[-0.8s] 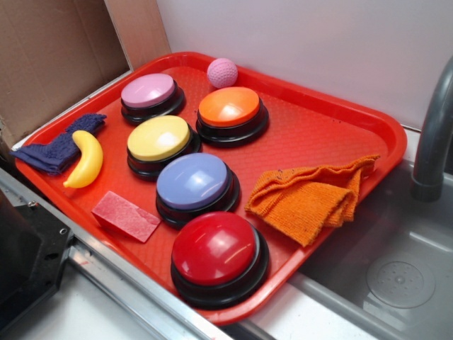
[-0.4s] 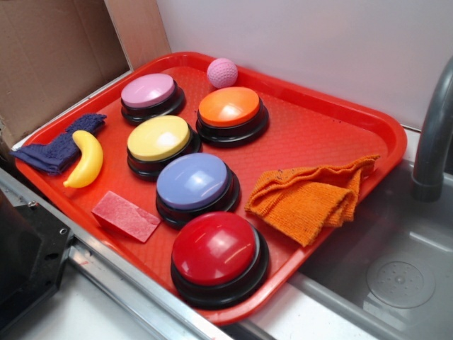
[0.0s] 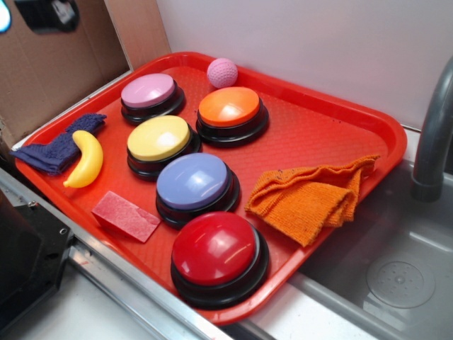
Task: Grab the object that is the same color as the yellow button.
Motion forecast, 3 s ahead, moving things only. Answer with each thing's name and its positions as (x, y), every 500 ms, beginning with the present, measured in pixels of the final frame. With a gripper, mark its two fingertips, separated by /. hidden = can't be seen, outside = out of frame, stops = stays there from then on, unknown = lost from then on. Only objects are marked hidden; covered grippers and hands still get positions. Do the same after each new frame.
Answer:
yellow toy banana: (89, 159) (89, 159) (89, 159) (89, 159) (91, 158) (88, 146) (81, 82)
robot's right gripper: (7, 23)/(62, 22) (39, 90)/(99, 72) (60, 127)/(108, 100) (74, 152)/(117, 126) (79, 163)/(115, 141) (84, 151)/(111, 136) (94, 86)/(127, 78)

